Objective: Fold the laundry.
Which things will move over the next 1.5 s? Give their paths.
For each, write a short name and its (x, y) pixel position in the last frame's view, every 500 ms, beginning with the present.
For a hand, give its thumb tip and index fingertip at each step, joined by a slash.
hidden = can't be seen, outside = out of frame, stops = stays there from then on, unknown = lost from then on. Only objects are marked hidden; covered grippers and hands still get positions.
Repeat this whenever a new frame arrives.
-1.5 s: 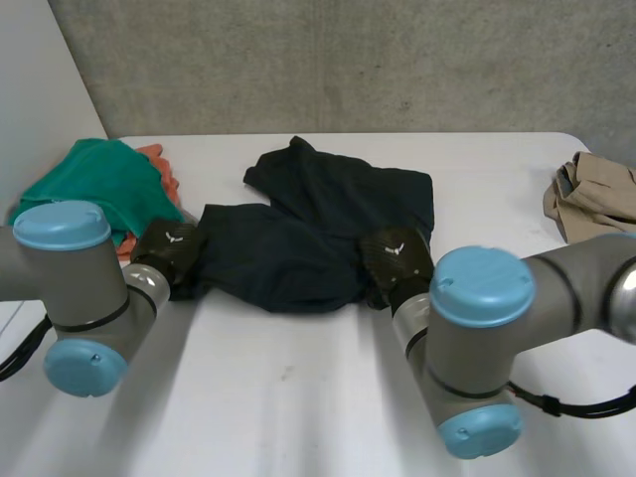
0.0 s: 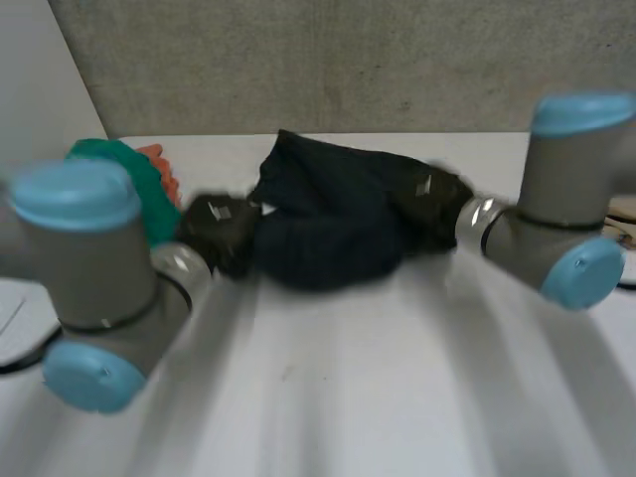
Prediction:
left black-gloved robot hand: (243, 272)/(254, 253) (249, 272)/(260, 252) (250, 224)/(259, 204) (241, 223)/(251, 204)
right black-gloved robot hand: (415, 244)/(399, 223) (438, 284)/(424, 244) (444, 330)/(427, 281) (423, 290)/(419, 268)

